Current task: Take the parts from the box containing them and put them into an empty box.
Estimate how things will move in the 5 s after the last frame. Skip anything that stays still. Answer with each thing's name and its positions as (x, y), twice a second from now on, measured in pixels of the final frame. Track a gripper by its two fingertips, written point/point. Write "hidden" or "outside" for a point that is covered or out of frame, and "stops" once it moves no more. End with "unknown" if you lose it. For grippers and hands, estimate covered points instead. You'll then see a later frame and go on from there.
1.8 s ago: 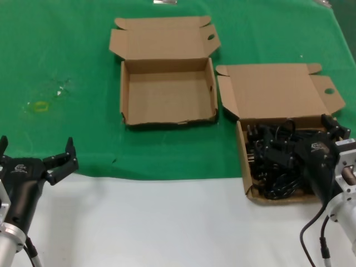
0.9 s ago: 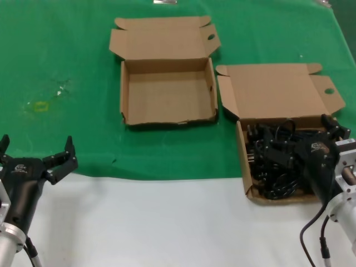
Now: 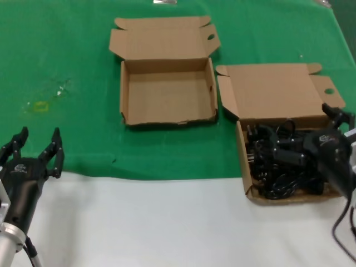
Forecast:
bundled black power cord: (288, 148) (288, 148) (288, 148) (288, 148) (288, 148) (288, 148) (288, 148) (289, 144) (290, 123) (271, 102) (229, 88)
robot's left gripper: (22, 134)/(53, 134) (31, 133)/(45, 132) (36, 132)/(40, 132) stops
robot's right gripper: (272, 130)/(323, 107) (275, 146)/(311, 102) (295, 174)/(303, 118) (306, 176)/(301, 122) (302, 168)/(296, 117) (297, 161)/(293, 121) (293, 157)/(291, 134) (294, 150)/(293, 140) (298, 129)/(298, 121) (275, 107)/(275, 99) (231, 94)/(231, 86)

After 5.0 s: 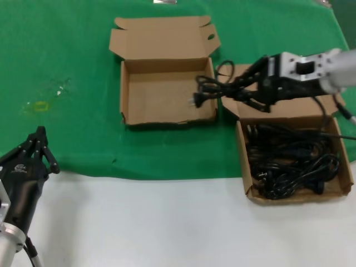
bundled black power cord: (229, 88) (194, 87) (175, 86) (171, 86) (173, 89) (175, 95) stops
robot's left gripper: (36, 132)/(40, 132) (36, 132)/(40, 132) (36, 132)/(40, 132) (36, 132)/(40, 132) (36, 132)/(40, 132) (36, 132)/(40, 132) (36, 132)/(40, 132) (36, 132)/(40, 132) (31, 133)/(45, 132) (21, 135)/(53, 134) (10, 138)/(62, 137)
robot's right gripper: (231, 94)/(231, 86) (191, 93)/(191, 86) (173, 89)/(173, 82) (171, 90)/(171, 83) (170, 89)/(170, 81) (170, 92)/(171, 78) (174, 94)/(177, 61) (177, 99)/(182, 55) (168, 117)/(181, 69) (165, 130)/(189, 88) (180, 135)/(215, 101)

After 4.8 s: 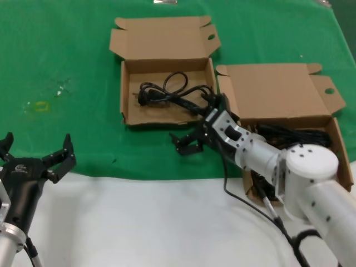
robot's left gripper: (12, 138)/(61, 136) (5, 140)/(65, 139) stops
robot's right gripper: (172, 134)/(203, 97) (197, 135)/(238, 107) (237, 133)/(286, 116) (267, 130)/(322, 119) stops

